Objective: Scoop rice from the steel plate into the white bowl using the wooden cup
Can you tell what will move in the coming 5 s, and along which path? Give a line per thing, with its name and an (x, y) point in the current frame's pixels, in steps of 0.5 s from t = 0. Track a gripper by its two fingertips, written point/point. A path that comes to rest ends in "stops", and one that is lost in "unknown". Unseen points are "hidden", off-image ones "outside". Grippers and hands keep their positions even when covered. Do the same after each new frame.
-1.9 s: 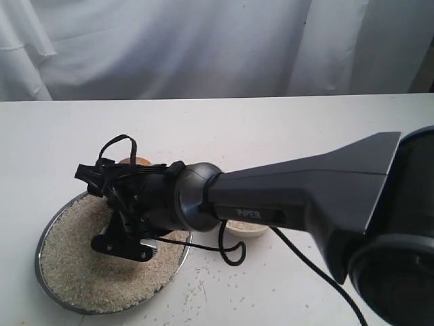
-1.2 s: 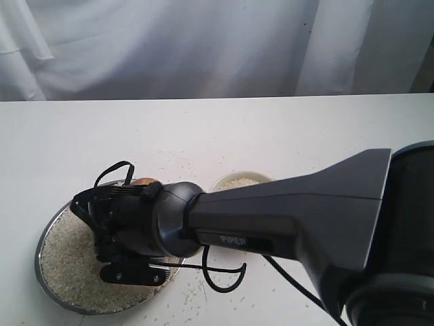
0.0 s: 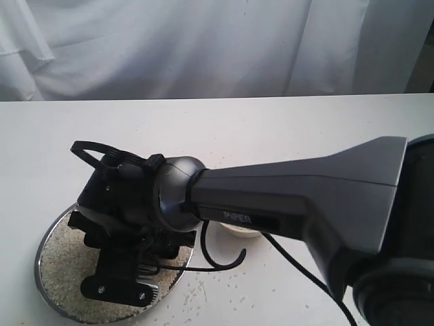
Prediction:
wooden cup: hidden hidden hidden hidden (229, 140) (248, 150) (258, 153) (258, 147) (264, 134) (263, 125) (265, 120)
robot's right gripper: (160, 252)/(110, 244) (160, 261)/(111, 249) (149, 273)/(103, 247) (164, 209)/(127, 174) (270, 162)/(234, 135) (281, 160)/(244, 136) (266, 162)/(230, 138) (269, 160)/(233, 135) (277, 150)/(240, 125) (273, 140)/(233, 117) (279, 132)/(236, 113)

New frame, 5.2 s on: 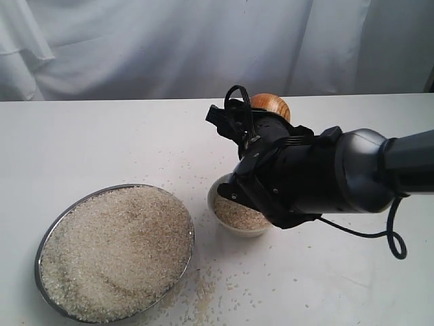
wooden cup: (269, 117) (260, 117) (257, 107) (252, 92) (252, 88) (252, 82) hidden hidden (229, 80) (323, 108) (308, 138)
robot's right gripper: (283, 129)/(239, 111) (275, 128)/(229, 113) (273, 117)/(224, 104) (269, 103)/(219, 91) (271, 96)/(221, 82) (262, 108)/(216, 86) (260, 142)/(253, 94) (244, 136)/(265, 93) (212, 105)/(246, 70) (293, 115)/(335, 103) (282, 144)/(319, 135)

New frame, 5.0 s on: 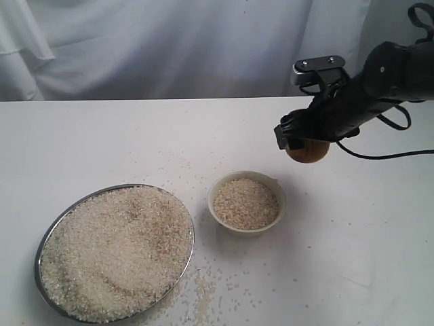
wooden cup: (308, 138) (313, 144) (317, 156) (316, 160) (314, 163) (312, 162) (323, 165) (325, 167) (301, 161) (297, 163) (294, 163)
robot's right gripper: (282, 144)/(319, 135) (287, 150)/(322, 144) (292, 163)/(327, 155) (293, 173)/(327, 165) (288, 177)/(321, 169) (286, 176)/(319, 169) (298, 172)/(333, 166) (304, 173)/(342, 164) (277, 163)/(313, 157) (274, 170)/(307, 156) (272, 169)/(304, 155)

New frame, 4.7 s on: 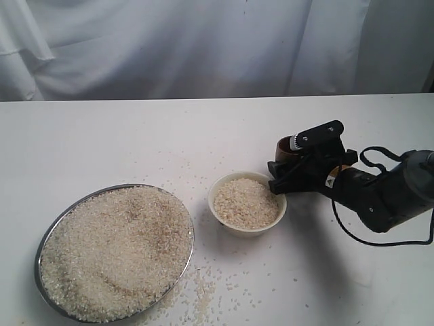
white bowl: (248, 204) (243, 205) (243, 205) (243, 205) (243, 205) (241, 206) (237, 206) (234, 207) stops
robot's right gripper: (272, 169)/(305, 155) (269, 169)/(302, 157) (269, 171)/(302, 158) (272, 172)/(305, 160) (273, 170)/(307, 159) (270, 172)/(302, 161) (263, 175)/(306, 159) (263, 155)/(307, 139) (285, 112)/(326, 100) (355, 96)/(365, 95) (408, 128)/(419, 128)

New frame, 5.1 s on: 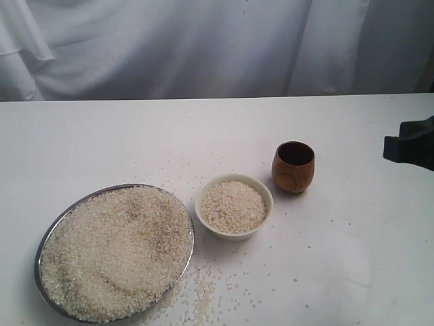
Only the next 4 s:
robot's right gripper: (409, 127)/(420, 127) outside outside outside outside outside stops

